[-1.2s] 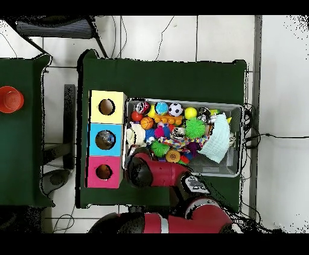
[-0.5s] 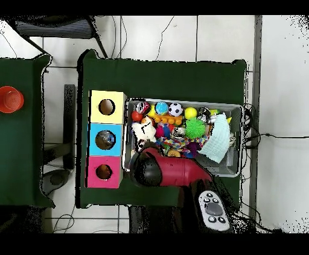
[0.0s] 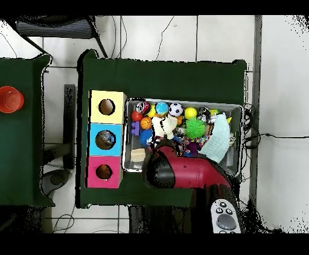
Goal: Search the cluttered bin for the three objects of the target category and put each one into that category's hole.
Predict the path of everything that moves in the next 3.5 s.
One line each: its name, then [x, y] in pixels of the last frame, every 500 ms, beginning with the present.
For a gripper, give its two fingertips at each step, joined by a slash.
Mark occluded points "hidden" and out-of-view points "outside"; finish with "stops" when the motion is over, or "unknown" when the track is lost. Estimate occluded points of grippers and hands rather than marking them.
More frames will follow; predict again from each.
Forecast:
cream cloth: [164, 128] [176, 125] [191, 122] [212, 121] [213, 124] [211, 128] stops
gripper: [171, 136]/[171, 136] [186, 132]/[186, 132] [206, 129]/[206, 129] [219, 127]/[219, 127] [218, 134]/[218, 134] [208, 139]/[217, 141] [208, 138]/[218, 141] [206, 135]/[215, 139]

